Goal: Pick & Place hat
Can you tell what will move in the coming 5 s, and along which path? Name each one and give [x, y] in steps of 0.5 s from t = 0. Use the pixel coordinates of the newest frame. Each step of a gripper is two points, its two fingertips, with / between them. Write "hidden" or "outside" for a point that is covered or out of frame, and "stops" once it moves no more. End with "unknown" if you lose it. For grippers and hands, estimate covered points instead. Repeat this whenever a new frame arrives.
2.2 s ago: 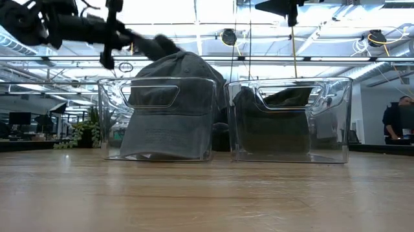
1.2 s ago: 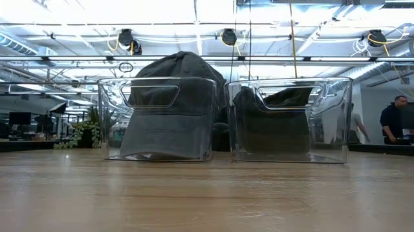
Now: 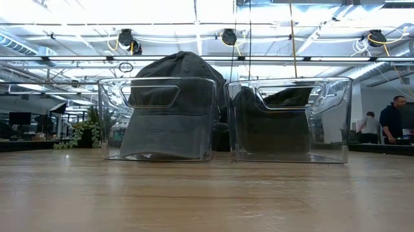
dark green baseball cap: hidden hidden [264, 8] [254, 12] [274, 28] [279, 40] [274, 49] [276, 62] [280, 79] [281, 96] [277, 105]
robot's right gripper: outside outside outside outside outside outside [287, 17]/[286, 17] [294, 28]/[293, 29] [290, 36]/[290, 36] [288, 55]/[288, 55] [280, 55]/[277, 60]

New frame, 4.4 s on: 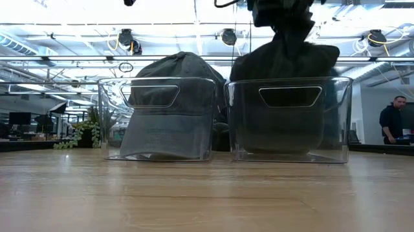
dark green baseball cap: [282, 94] [277, 104] [278, 107] stops
robot's left gripper: outside outside outside outside [164, 4]/outside [163, 47]/[171, 25] [171, 69]/[179, 52] [169, 107]/[181, 93] [171, 130]/[184, 117] [173, 144]/[187, 131] [186, 137]/[194, 129]
robot's right gripper: [291, 51]/[291, 51] [278, 64]/[277, 66] [273, 47]/[270, 53] [252, 11]/[258, 19] [250, 4]/[257, 15] [250, 3]/[257, 15] outside/[255, 14] outside/[256, 14] outside/[255, 13] outside/[252, 7] outside/[252, 7]

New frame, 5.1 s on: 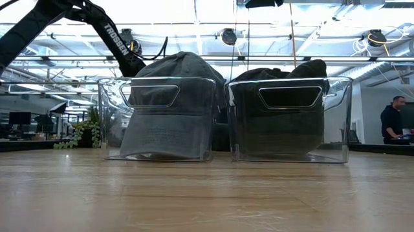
dark green baseball cap: [213, 135] [211, 115] [209, 94] [196, 53] [190, 12] hidden hidden hidden hidden [238, 3] [257, 12]
robot's left gripper: [187, 136]/[193, 130] [192, 126]/[193, 126] [189, 78]/[189, 78] [176, 34]/[176, 34] outside outside outside outside outside outside outside
robot's right gripper: outside/[252, 7] outside/[253, 8] outside/[253, 6] outside/[253, 7] outside outside outside outside outside outside outside

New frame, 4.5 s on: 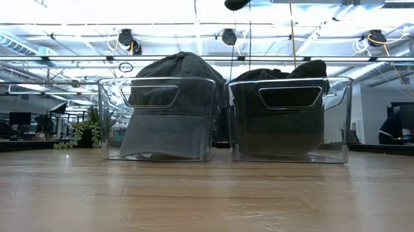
dark green baseball cap: [238, 3] [257, 12] [276, 21] [286, 34] [291, 51] [286, 84] [284, 82] [282, 78] [278, 91] [276, 100] [276, 101]
clear plastic bin: [289, 120] [289, 120] [289, 120] [289, 120] [289, 120] [289, 120] [282, 121] [278, 121] stops
robot's right gripper: outside outside outside outside [286, 2]/[286, 2] [276, 37]/[276, 37] [264, 71]/[264, 71] [264, 34]/[263, 34] [270, 47]/[269, 49] [269, 5]/[265, 15] outside

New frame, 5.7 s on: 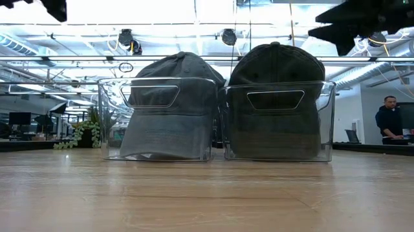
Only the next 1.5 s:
robot's left gripper: outside [99, 8]/outside [111, 41]/[99, 21] [113, 75]/[111, 62]
robot's right gripper: [314, 16]/[309, 28] [316, 29]/[311, 42] [318, 42]/[313, 54] [315, 85]/[319, 91]

